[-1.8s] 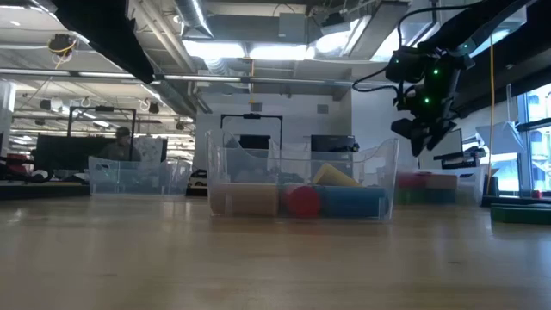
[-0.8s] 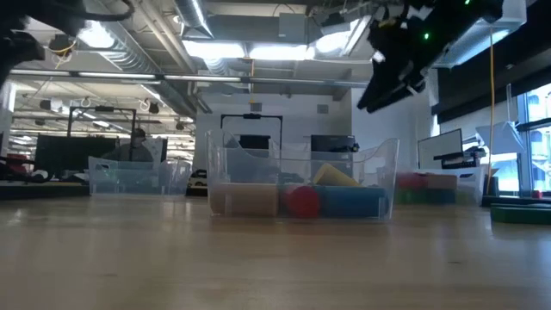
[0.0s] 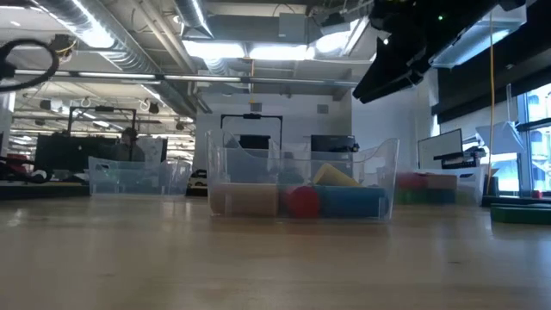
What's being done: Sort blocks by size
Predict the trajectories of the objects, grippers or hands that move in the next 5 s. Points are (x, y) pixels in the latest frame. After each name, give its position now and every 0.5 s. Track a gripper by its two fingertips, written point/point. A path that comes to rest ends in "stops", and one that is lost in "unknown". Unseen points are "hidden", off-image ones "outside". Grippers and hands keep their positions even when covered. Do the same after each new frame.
light green block: hidden hidden hidden hidden hidden (69, 43) (174, 26) (224, 17) (244, 17) (248, 19) (250, 22)
robot's left gripper: outside outside outside outside outside (56, 16)/(44, 4) (163, 14)/(159, 6) (216, 6)/outside outside outside outside
robot's right gripper: (354, 95)/(361, 101) (354, 95)/(361, 101) (354, 95)/(361, 101) (351, 91)/(358, 98) (349, 93)/(356, 99) (316, 82)/(318, 92) (294, 32)/(288, 44) outside/(278, 13) (269, 17)/(270, 11) (234, 19)/(245, 11) (238, 23)/(244, 17)

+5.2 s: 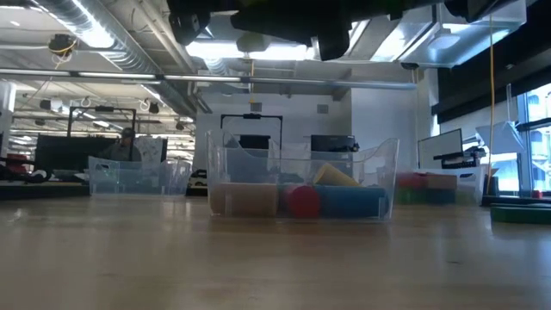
light green block: (251, 26) (293, 25) (350, 36) (402, 71) (423, 108) (424, 139) (422, 163) (422, 171) (423, 178) stops
robot's left gripper: (247, 3)/outside (225, 8)/outside (224, 16)/outside (234, 43)/(239, 30) (235, 49)/(241, 37) (258, 46)/(265, 36) (262, 71)/(271, 64) stops
robot's right gripper: (238, 25)/(244, 19) (264, 16)/(270, 12) (334, 29)/(339, 26) (391, 77)/(397, 72) (425, 117)/(432, 111) (413, 141)/(422, 138) (412, 150)/(427, 146) (405, 150)/(423, 146) (427, 132)/(436, 138) (489, 143)/(477, 151) (480, 152)/(467, 156)

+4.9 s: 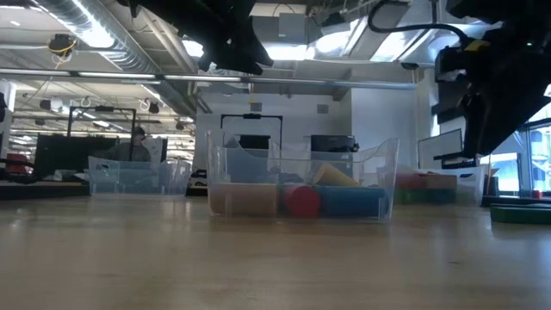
dark green block: (527, 214) (527, 214) (527, 214) (520, 214) (509, 214) (492, 213) (485, 214) (485, 214) (484, 214) (478, 211) (455, 158)
robot's left gripper: (262, 70)/(271, 63) (262, 70)/(271, 64) (260, 73)/(269, 67) (260, 74)/(269, 66) (267, 50)/(271, 41) (266, 47)/(271, 36) (266, 46)/(270, 34) (263, 48)/(267, 37) (264, 47)/(268, 35) stops
robot's right gripper: (480, 152)/(467, 156) (528, 186)/(506, 187) outside/(530, 220) (536, 223)/(527, 221) (515, 218)/(508, 217) (491, 188)/(486, 189) (490, 187)/(482, 190) (477, 211)/(458, 212) (488, 232)/(474, 227) (478, 228)/(469, 226) (457, 182)/(447, 182)

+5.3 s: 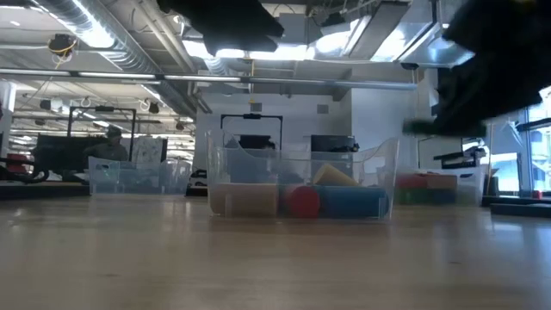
dark green block: (443, 129) (389, 45) (375, 30) (372, 23) (372, 22) (372, 22) (371, 22) (352, 22) (306, 21) (189, 79) (158, 126)
robot's left gripper: (275, 46)/(280, 33) (311, 28)/(318, 14) (333, 14)/outside (336, 4)/outside (362, 1)/outside (363, 5)/outside (362, 8)/outside (363, 7)/outside (297, 6)/outside (194, 74)/(201, 77) (159, 119)/(167, 124)
robot's right gripper: (437, 131)/(428, 133) (383, 46)/(377, 52) (370, 29)/(365, 37) (369, 19)/(363, 28) (369, 19)/(363, 28) (370, 17)/(364, 26) (370, 15)/(364, 25) (373, 9)/(364, 25) (386, 6)/(365, 35) (385, 12)/(365, 39) (383, 17)/(365, 44)

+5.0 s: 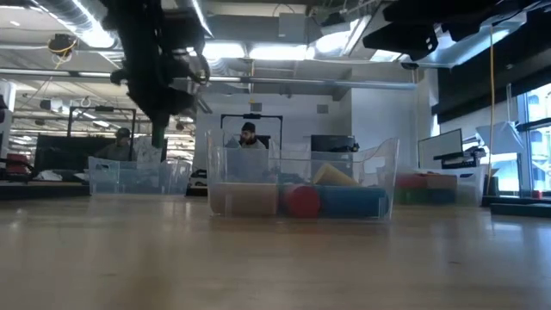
dark green block: (158, 126) (160, 153) (161, 168) (162, 173) (152, 186) (147, 191) stops
robot's left gripper: (159, 119)/(167, 124) (161, 143)/(169, 146) (158, 162)/(166, 163) (162, 160)/(172, 162) (172, 128)/(184, 129) (194, 94)/(201, 89) (187, 81)/(181, 72) (139, 100)/(113, 90) outside outside outside
robot's right gripper: (383, 17)/(365, 44) (385, 21)/(366, 47) (385, 22)/(366, 48) (385, 22)/(366, 48) (385, 22)/(366, 48) (385, 22)/(367, 48) (388, 28)/(369, 53) (388, 28)/(369, 54) (390, 35)/(371, 60) stops

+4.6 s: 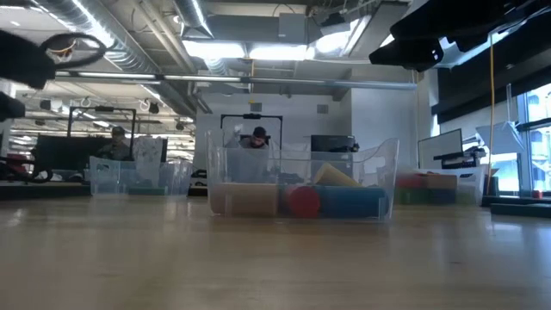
pink block: hidden hidden hidden hidden (69, 137) (155, 110) (164, 121) (161, 150) (161, 166) (170, 183) (170, 189)
robot's left gripper: outside outside outside outside (100, 125)/(92, 120) (164, 107)/(167, 109) (168, 115)/(174, 118) (165, 145)/(172, 147) (164, 163)/(172, 164) (167, 159)/(180, 162) (177, 130)/(185, 130)
robot's right gripper: (390, 34)/(371, 60) (390, 34)/(371, 60) (390, 34)/(372, 60) (390, 34)/(372, 60) (390, 35)/(372, 61) (390, 39)/(372, 64) (391, 41)/(373, 65) (390, 43)/(373, 66) stops

